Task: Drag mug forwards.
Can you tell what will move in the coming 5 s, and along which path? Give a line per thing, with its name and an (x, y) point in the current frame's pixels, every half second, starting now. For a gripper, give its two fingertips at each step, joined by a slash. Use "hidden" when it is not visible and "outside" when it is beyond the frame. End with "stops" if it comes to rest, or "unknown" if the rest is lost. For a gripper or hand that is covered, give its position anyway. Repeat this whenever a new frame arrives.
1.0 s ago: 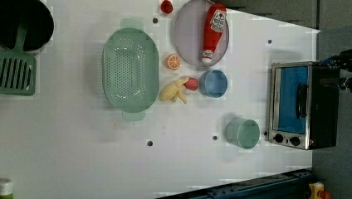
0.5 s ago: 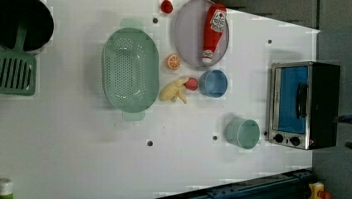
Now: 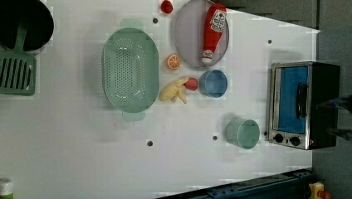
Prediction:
green mug: (243, 133) (243, 133) (243, 133) (243, 133) (243, 128) (242, 111) (244, 96) (247, 80) (249, 67) (250, 55) (249, 48)
black robot gripper: (317, 105)/(327, 130) (258, 118)/(265, 141) (251, 109)/(255, 131) (245, 109)/(247, 125) (241, 109)/(244, 115) (242, 93)/(244, 98) (246, 79)/(246, 84) (248, 63)/(248, 67) (249, 49)/(250, 54) (246, 35)/(248, 43) (247, 25)/(250, 41)

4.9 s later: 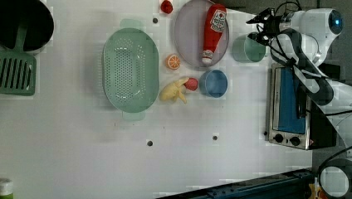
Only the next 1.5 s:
black robot gripper: (246, 23)/(247, 36) (254, 34)/(257, 57) (289, 38)/(296, 66) (320, 68)/(328, 93)

